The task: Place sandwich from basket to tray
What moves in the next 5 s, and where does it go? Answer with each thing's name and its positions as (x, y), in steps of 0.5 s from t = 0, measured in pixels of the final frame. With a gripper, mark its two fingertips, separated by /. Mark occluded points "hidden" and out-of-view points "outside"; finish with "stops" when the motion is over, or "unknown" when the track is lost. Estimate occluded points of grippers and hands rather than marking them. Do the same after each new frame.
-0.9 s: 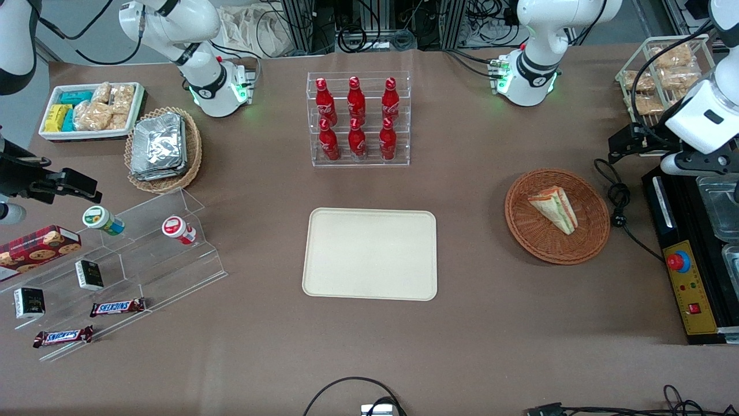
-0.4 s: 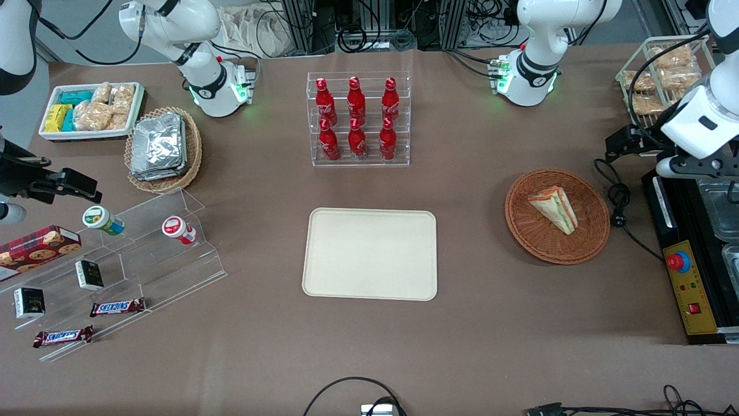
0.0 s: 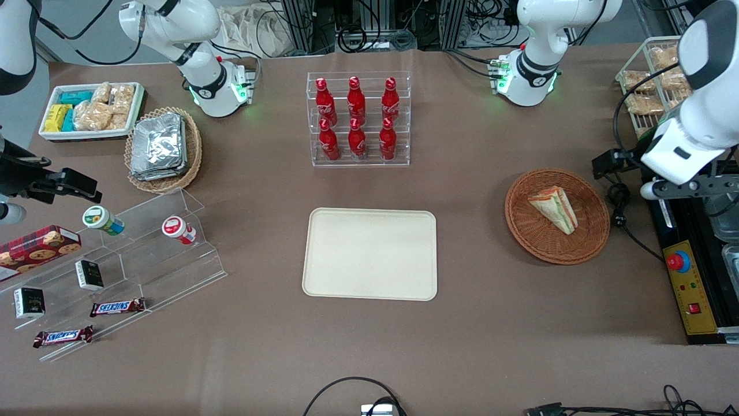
wrapped triangular sandwich: (555, 209) (555, 209) (555, 209) (555, 209) (555, 209) (555, 209) (555, 212) (553, 213) (526, 218) (489, 225) (454, 237)
right gripper: (658, 193)/(673, 198) (610, 197)/(624, 203) (572, 201)/(586, 207) (564, 202)/(578, 208) (557, 203)/(571, 210) (553, 204)/(567, 211) (551, 206)/(563, 211) (548, 207)/(561, 210) (520, 212)/(533, 213) (482, 219)/(496, 219) (448, 229)/(462, 230)

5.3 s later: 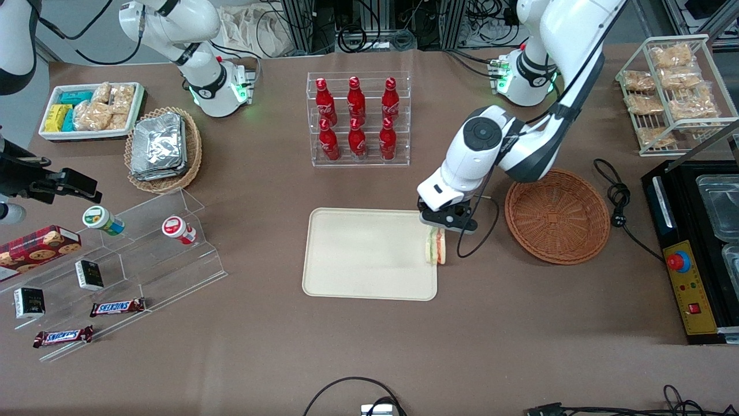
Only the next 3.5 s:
wrapped triangular sandwich: (435, 245) (419, 255) (415, 254) (412, 252) stops
right gripper: (430, 237)/(443, 238) (413, 249)/(427, 250) (423, 251)/(438, 253) (433, 253)/(449, 255) (460, 256)/(477, 258) (541, 249)/(559, 253) (613, 220)/(631, 225) (664, 185)/(680, 190)

